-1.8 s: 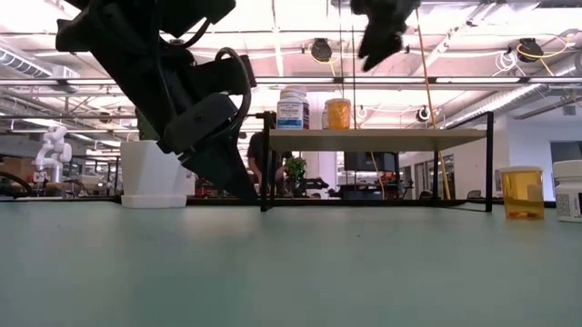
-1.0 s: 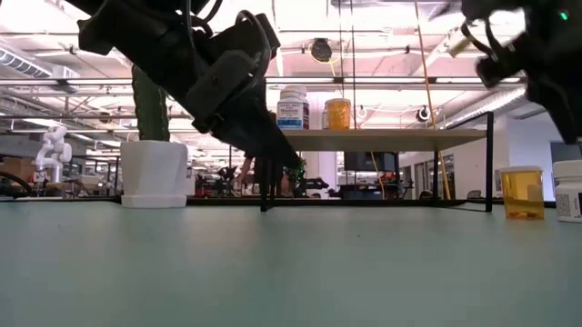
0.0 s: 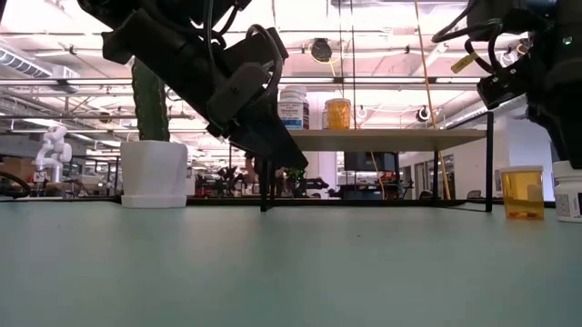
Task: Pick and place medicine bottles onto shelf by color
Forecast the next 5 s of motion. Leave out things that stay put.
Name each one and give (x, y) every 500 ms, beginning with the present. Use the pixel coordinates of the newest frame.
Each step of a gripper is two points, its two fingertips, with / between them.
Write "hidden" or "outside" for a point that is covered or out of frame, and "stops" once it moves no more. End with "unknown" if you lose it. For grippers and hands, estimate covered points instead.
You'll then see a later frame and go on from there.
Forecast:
small white medicine bottle: (573, 191) (506, 96) (369, 76) (371, 121) (367, 121) stops
amber pill bottle: (522, 193) (522, 193) (522, 193) (522, 193) (522, 193) (522, 193) (522, 193) (522, 193) (522, 193) (522, 193) (495, 168)
robot's left gripper: (292, 164)/(306, 167) (290, 166)/(301, 173) (303, 167)/(315, 168) (298, 164)/(314, 169) (303, 158)/(319, 162) (301, 161)/(316, 166) (302, 163)/(315, 168) (335, 125)/(346, 112) (331, 130)/(338, 126) (345, 112)/(345, 114) (340, 122)/(340, 119)
robot's right gripper: (580, 169)/(576, 170) (511, 70)/(506, 86) (374, 62)/(378, 66) (371, 112)/(376, 114) (367, 113)/(372, 115) (365, 109)/(374, 113) (387, 75)/(393, 85) (477, 112)/(467, 122) (502, 133)/(492, 133) (517, 172)/(523, 170) (514, 186)/(519, 185)

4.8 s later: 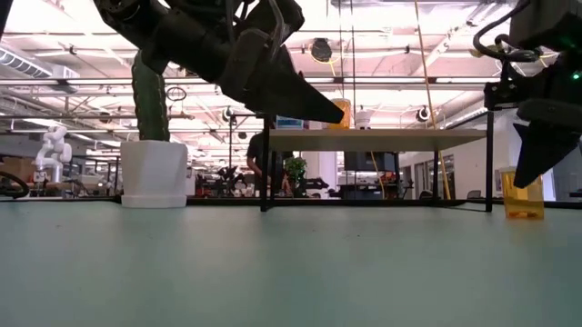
amber pill bottle: (522, 193) (454, 131) (386, 70) (370, 101) (367, 115) stops
robot's left gripper: (342, 118)/(342, 117) (329, 140)/(329, 138) (325, 145)/(329, 138) (325, 146)/(326, 143) (322, 150)/(323, 147) (321, 151)/(322, 148) (318, 155)/(319, 152) (352, 101)/(333, 84) (354, 101)/(343, 91) (355, 100)/(342, 95) (358, 90)/(348, 84)
robot's right gripper: (515, 187)/(522, 185) (465, 148)/(466, 159) (381, 64)/(386, 70) (361, 101)/(368, 104) (363, 115)/(370, 117) (362, 114)/(371, 118) (404, 78)/(407, 86) (541, 117)/(520, 122) outside outside outside

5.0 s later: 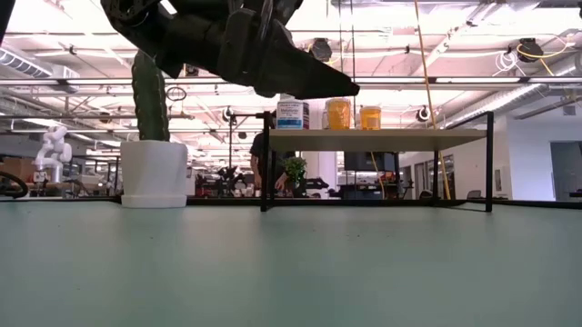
translucent white bottle: hidden hidden hidden hidden hidden (534, 104) (455, 94) (379, 105) (375, 111) (381, 111) (379, 115)
robot's left gripper: (358, 90)/(348, 84) (359, 88)/(348, 86) (359, 88)/(348, 85) (359, 88)/(348, 85) (361, 82)/(351, 80) (359, 86)/(352, 84) (358, 91)/(350, 87) (355, 100)/(345, 98) (353, 105)/(342, 104) stops
robot's right gripper: outside outside outside outside outside outside (423, 65)/(434, 72) (375, 92)/(386, 98) (372, 101)/(383, 107) (378, 97)/(388, 103) (375, 97)/(392, 106)

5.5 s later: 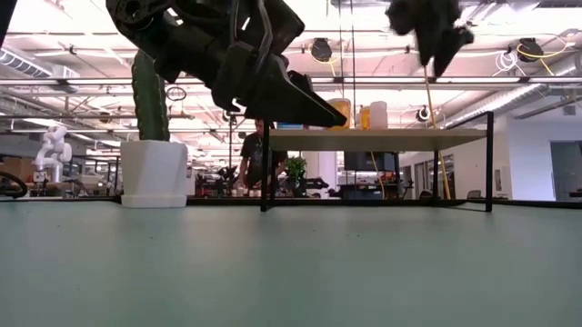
amber pill bottle: hidden hidden hidden hidden hidden hidden hidden hidden (416, 64) (412, 80) (404, 108)
robot's left gripper: (345, 121)/(334, 122) (336, 136)/(326, 129) (336, 131)/(325, 107) (314, 121)/(306, 80) (312, 117)/(308, 72) (316, 113)/(314, 70) (317, 112)/(313, 70) (320, 112)/(320, 71) (325, 110)/(327, 74) (313, 138)/(315, 116) (302, 150)/(299, 134)
robot's right gripper: (425, 69)/(438, 78) outside outside outside outside outside outside outside (450, 61)/(465, 73) (392, 79)/(406, 86) (393, 103)/(408, 108)

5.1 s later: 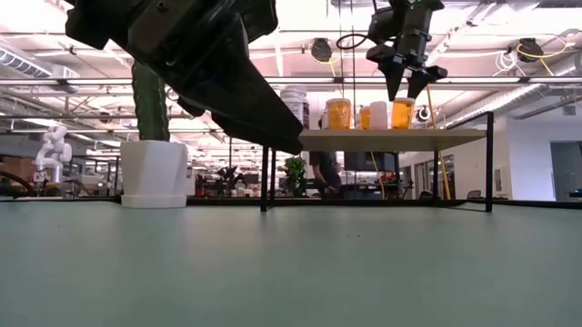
robot's left gripper: (302, 150)/(300, 133) (302, 150)/(301, 132) (303, 108)/(310, 85) (233, 16)/(233, 15) (176, 59)/(175, 58) (160, 68)/(159, 67) (150, 74)/(150, 73) (127, 88)/(126, 88) (139, 105)/(139, 105) (135, 104)/(134, 104) (137, 101)/(134, 100)
robot's right gripper: (392, 103)/(408, 108) (396, 106)/(415, 112) (407, 33)/(420, 48) (411, 61)/(410, 63) (439, 88)/(439, 88) (453, 88)/(453, 88) (459, 88)/(459, 88) (464, 87)/(464, 87) (464, 89)/(463, 89) (456, 82)/(456, 82) (455, 72)/(455, 72)

